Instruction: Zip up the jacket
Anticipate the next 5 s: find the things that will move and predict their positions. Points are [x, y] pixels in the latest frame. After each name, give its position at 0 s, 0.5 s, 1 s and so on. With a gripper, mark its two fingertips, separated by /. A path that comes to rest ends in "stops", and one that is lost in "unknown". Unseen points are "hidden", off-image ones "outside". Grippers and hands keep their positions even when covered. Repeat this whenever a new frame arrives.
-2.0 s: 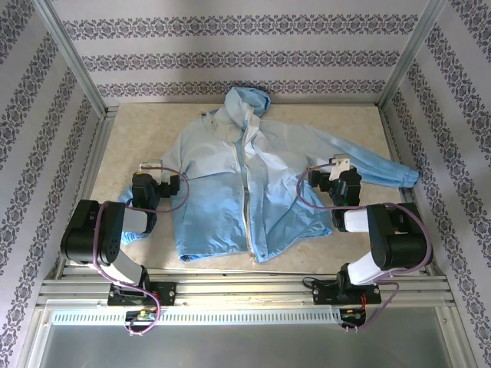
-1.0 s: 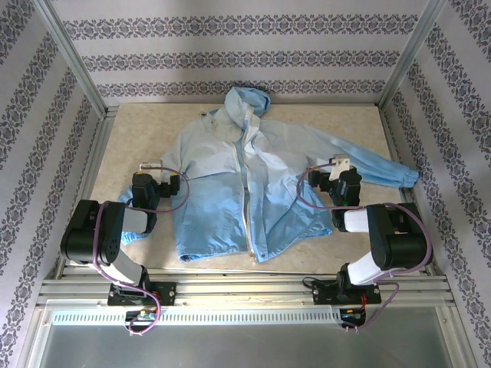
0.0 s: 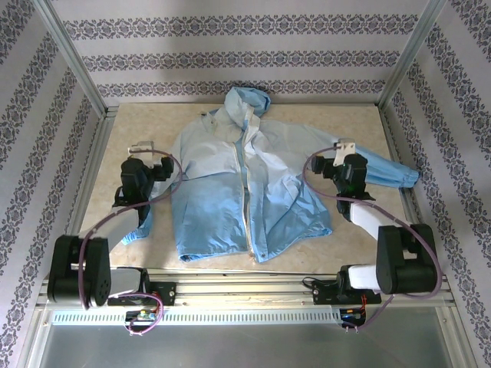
blue and grey hooded jacket: [252, 178] [251, 177] [247, 171] [238, 165] [238, 165] [238, 165] [239, 165] stops
robot's left gripper: [143, 155]/[166, 155] [199, 190]/[207, 190] [210, 204]/[216, 204] [189, 195]/[198, 193] [198, 220]/[209, 219] [206, 234]/[219, 231] [213, 226]/[213, 226] [221, 227]/[221, 227] [227, 223]/[227, 223] [223, 219]/[231, 215] [215, 208]/[223, 207]
robot's right gripper: [318, 154]/[344, 154] [265, 190]/[276, 186] [248, 194]/[254, 193] [242, 184]/[254, 181] [229, 224]/[244, 220] [231, 229]/[238, 228] [246, 223]/[250, 222] [235, 212]/[248, 212] [221, 205]/[228, 208] [229, 200]/[229, 200] [229, 194]/[229, 194]

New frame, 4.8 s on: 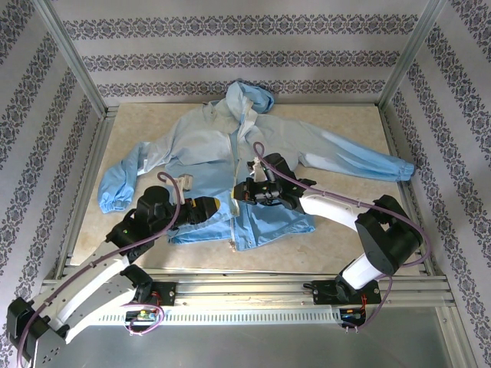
robot's left gripper: [211, 204]/[219, 203] [221, 210]/[228, 209] [228, 207]/[228, 207] [213, 209]/[213, 209] [211, 221]/[211, 221] [212, 226]/[212, 226] [218, 231]/[218, 231] [219, 215]/[226, 211] [225, 205]/[230, 203] [230, 204]/[234, 205] [237, 205]/[237, 205]
robot's right gripper: [232, 195]/[232, 195] [226, 191]/[226, 191] [225, 191]/[226, 191] [244, 213]/[254, 214] [246, 238]/[258, 236] [242, 227]/[242, 227] [236, 238]/[248, 235] [243, 217]/[243, 217] [250, 201]/[250, 200] stops

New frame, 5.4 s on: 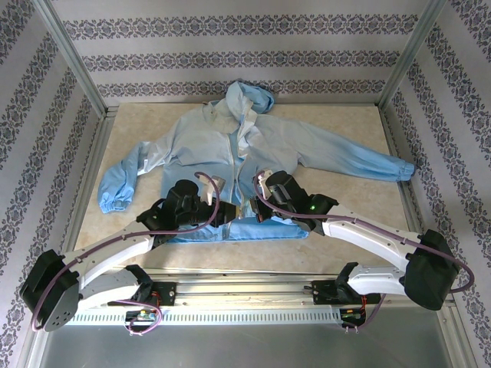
robot's left gripper: [235, 207]/[239, 209] [240, 208]/[242, 209] [246, 217]/[246, 217] [237, 218]/[246, 227] [231, 204]/[241, 208] [243, 205]/[243, 205] [247, 202]/[247, 202] [248, 201]/[248, 201] [215, 206]/[223, 206] [212, 233]/[223, 233] [222, 235]/[224, 235]
robot's right gripper: [252, 202]/[252, 202] [252, 202]/[252, 202] [252, 202]/[252, 202] [251, 201]/[251, 201] [251, 204]/[251, 204] [250, 210]/[258, 206] [246, 217]/[254, 212] [248, 211]/[249, 211] [253, 212]/[253, 212] [256, 213]/[256, 212] [257, 212]/[257, 212]

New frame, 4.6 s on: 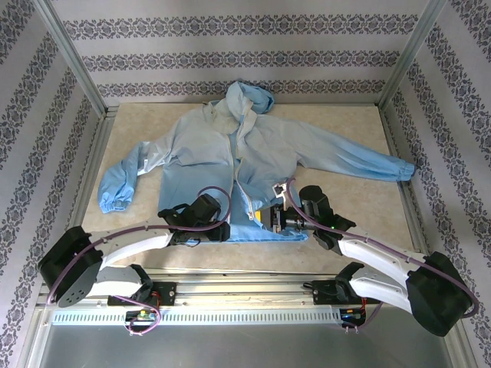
robot's left gripper: [215, 233]/[226, 233] [223, 232]/[223, 232] [222, 228]/[222, 228] [220, 236]/[229, 236] [223, 237]/[236, 237] [220, 239]/[220, 239] [229, 217]/[229, 217] [239, 200]/[239, 200] [236, 199]/[236, 199] [235, 194]/[235, 194] [233, 193]/[233, 193]
robot's right gripper: [256, 213]/[256, 213] [257, 212]/[257, 212] [256, 213]/[257, 213] [256, 214]/[256, 214] [256, 215]/[256, 214] [257, 214]/[258, 214] [254, 210]/[255, 210] [252, 205]/[252, 205] [249, 205]/[250, 205] [249, 203]/[249, 203] [248, 202]/[248, 202]

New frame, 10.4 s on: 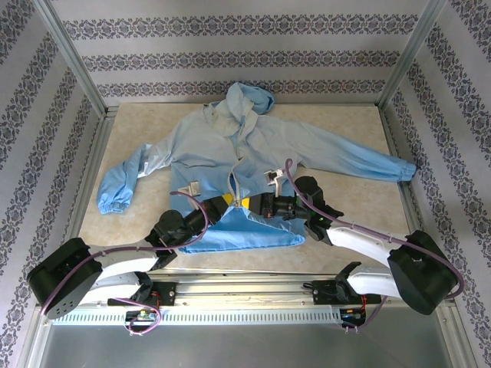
robot's left gripper: [230, 196]/[230, 196] [228, 196]/[228, 196] [227, 196]/[227, 196] [225, 198]/[225, 198] [231, 201]/[231, 201] [222, 200]/[230, 201] [225, 204]/[232, 203] [230, 203]/[230, 203] [228, 208]/[228, 208] [229, 208]/[229, 208] [233, 211]/[233, 211]

